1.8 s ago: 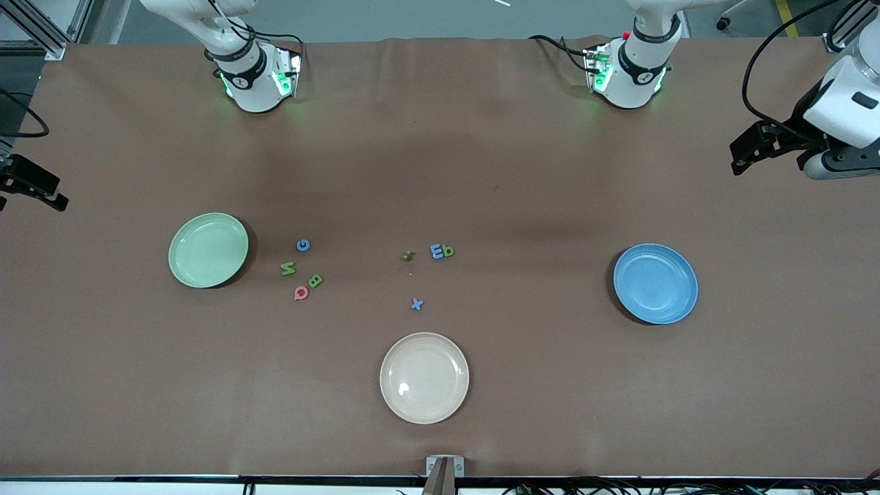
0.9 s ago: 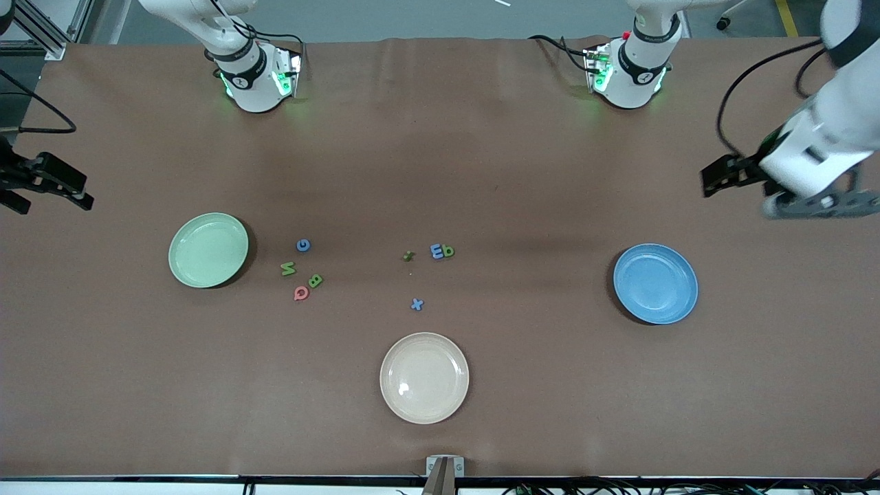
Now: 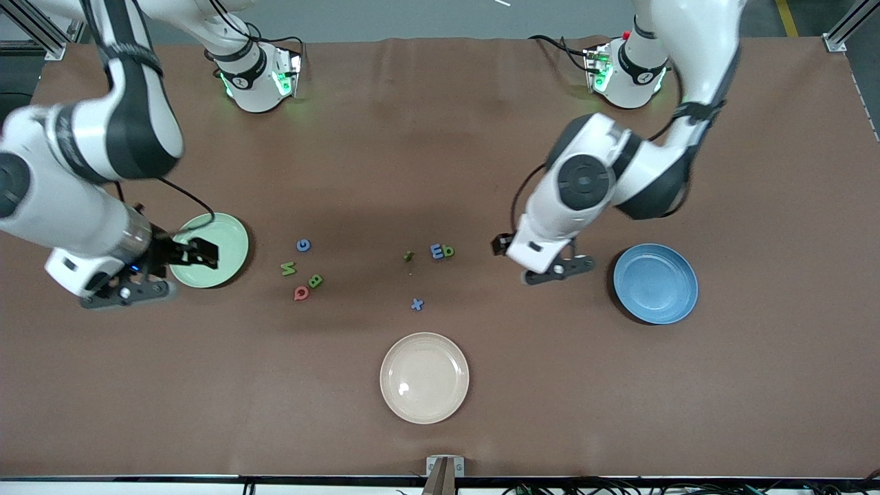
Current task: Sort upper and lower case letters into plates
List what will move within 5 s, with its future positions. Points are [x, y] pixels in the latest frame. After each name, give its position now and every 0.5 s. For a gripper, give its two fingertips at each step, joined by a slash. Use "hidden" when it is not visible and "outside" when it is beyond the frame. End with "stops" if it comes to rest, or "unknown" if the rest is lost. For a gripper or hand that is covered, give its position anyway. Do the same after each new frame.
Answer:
robot's left gripper: [504, 252]/[544, 241] [469, 256]/[500, 238] [456, 263]/[476, 239] [442, 263]/[451, 237] [446, 263]/[450, 238] [446, 261]/[449, 237] [446, 260]/[449, 240] [451, 263]/[453, 252] [504, 282]/[507, 270] [593, 301]/[597, 289] [662, 292]/[667, 281]
robot's right gripper: [168, 273]/[215, 265] [248, 294]/[289, 290] [274, 299]/[311, 300] [279, 300]/[313, 303] [284, 299]/[313, 302] [291, 296]/[314, 298] [296, 296]/[309, 298] [289, 293]/[302, 294] [222, 269]/[235, 268] [190, 253]/[203, 251] [201, 242]/[212, 240]

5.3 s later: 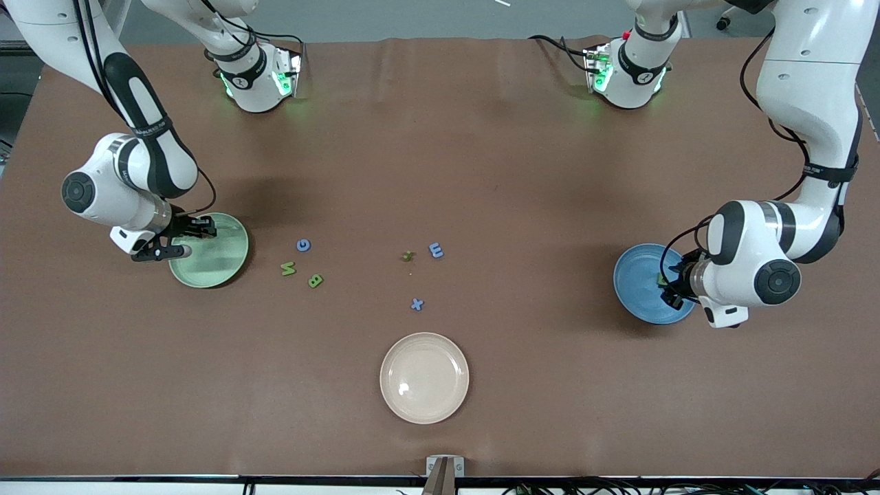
blue letter x: [417, 304] [417, 304] [417, 304] [417, 304] [417, 304] [417, 304] [417, 304] [417, 304] [417, 304] [425, 309] [454, 310]
robot's left gripper: [664, 287]/[672, 271] [607, 302]/[623, 266] [502, 285]/[528, 256] [453, 293]/[488, 278] [418, 297]/[449, 293] [413, 298]/[440, 300] [405, 304]/[429, 307] [405, 305]/[427, 309] [406, 305]/[424, 308] [413, 308]/[422, 310] [440, 311]/[450, 311]
robot's right gripper: [203, 235]/[214, 233] [198, 235]/[215, 232] [213, 257]/[248, 249] [265, 273]/[299, 264] [274, 276]/[301, 268] [278, 275]/[299, 269] [282, 274]/[296, 270] [275, 275]/[288, 272] [208, 252]/[221, 248] [187, 252]/[199, 247] [210, 258]/[222, 252]

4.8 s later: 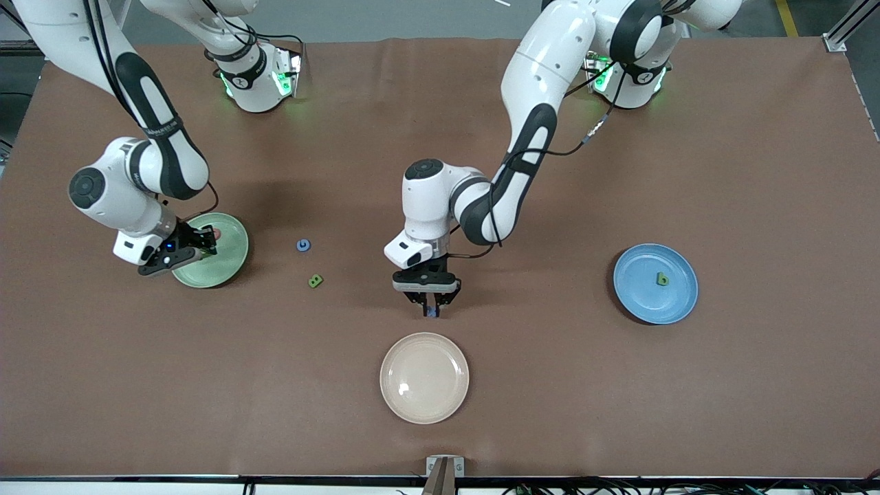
blue letter x: [432, 312] [481, 308] hidden hidden hidden [639, 269] stops
robot's left gripper: [426, 314]/[436, 314] [491, 311]/[501, 310] [594, 299]/[604, 296] [637, 279]/[647, 274] [625, 271]/[659, 256] [551, 259]/[588, 242] [463, 257]/[496, 239] [428, 268]/[456, 248] [421, 260]/[444, 243] stops
robot's right gripper: [202, 257]/[214, 252] [212, 258]/[224, 252] [206, 255]/[231, 244] [218, 259]/[252, 253] [268, 262]/[300, 272] [288, 274]/[317, 291] [303, 274]/[327, 289] [311, 277]/[324, 285] [313, 279]/[322, 284] [280, 270]/[290, 273] [204, 253]/[214, 253]

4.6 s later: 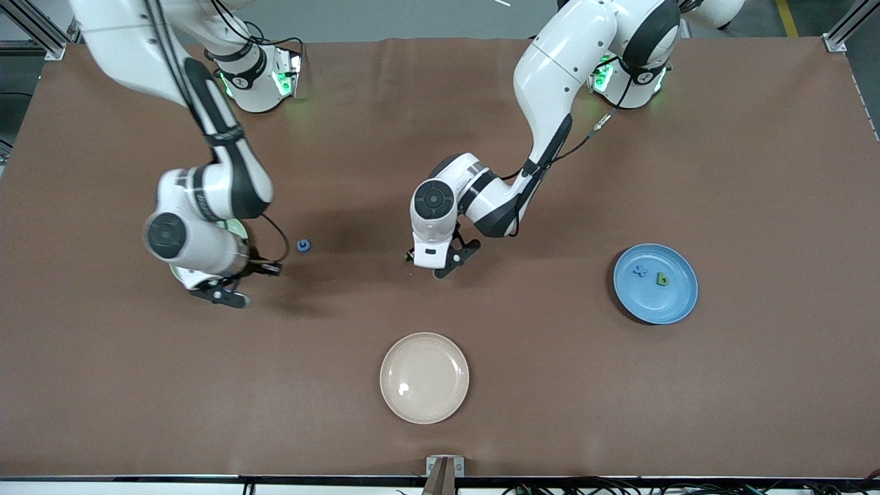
robot's left gripper: [424, 256]/[442, 242] [427, 254]/[437, 247] [451, 260]/[459, 253] [524, 279]/[532, 271] [604, 279]/[612, 271] [652, 284]/[659, 276] [651, 290]/[667, 276] [602, 290]/[634, 268] [523, 283]/[553, 262] [464, 289]/[488, 269] [418, 284]/[435, 263]
robot's right gripper: [264, 268]/[274, 270] [194, 253]/[204, 253] [182, 254]/[192, 252] [186, 256]/[196, 254] [180, 257]/[204, 253] [207, 250]/[241, 247] [263, 245]/[297, 246] [277, 256]/[309, 256] [284, 250]/[310, 250] [288, 249]/[310, 249] [291, 249]/[309, 248]

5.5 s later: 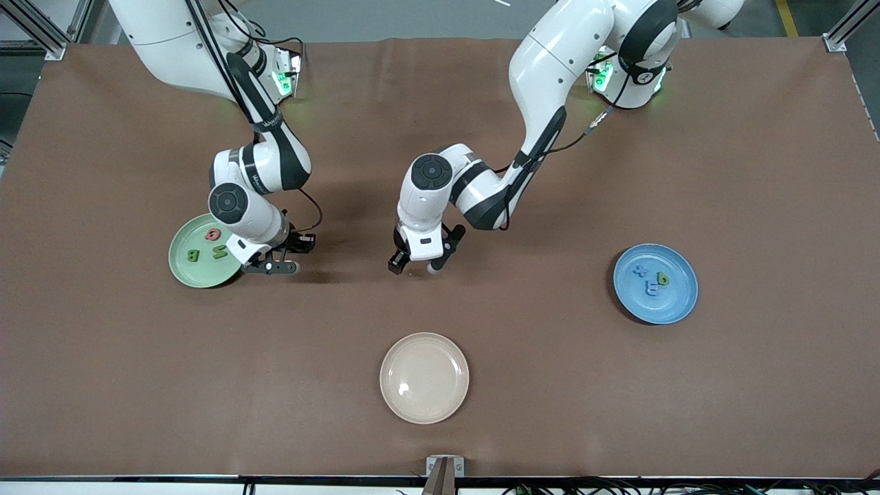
robot's left gripper: [397, 270]/[410, 252] [399, 267]/[412, 249] [402, 263]/[409, 253] [406, 265]/[412, 257] [461, 284]/[467, 276] [567, 283]/[575, 275] [633, 273]/[642, 266] [641, 278]/[655, 268] [671, 284]/[708, 259] [718, 236]/[773, 218] [742, 178]/[803, 168]
robot's right gripper: [295, 249]/[307, 249] [277, 248]/[290, 248] [225, 251]/[237, 249] [218, 253]/[231, 251] [223, 255]/[235, 253] [224, 256]/[237, 254] [204, 251]/[238, 246] [133, 210]/[175, 203] [50, 167]/[105, 162] [2, 154]/[65, 150] outside/[61, 155]

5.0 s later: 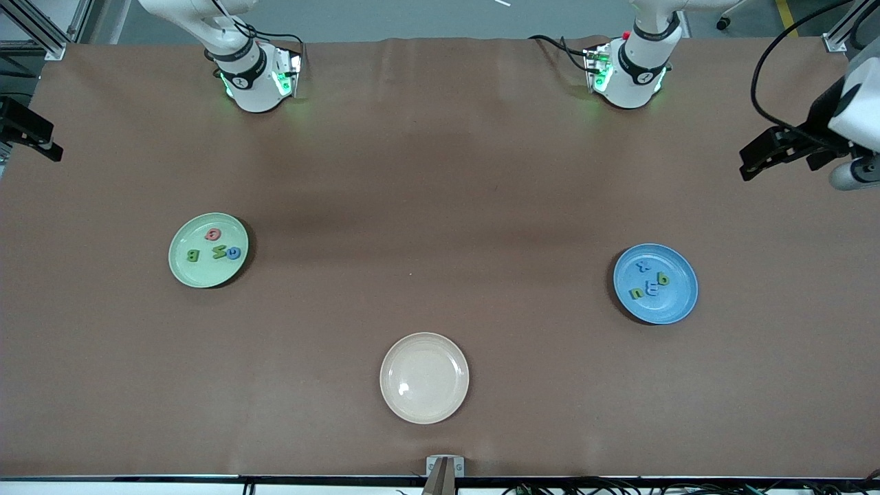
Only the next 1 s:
robot's left gripper: [744, 177]/[805, 167] [754, 160]/[814, 153] [744, 162]/[803, 157]

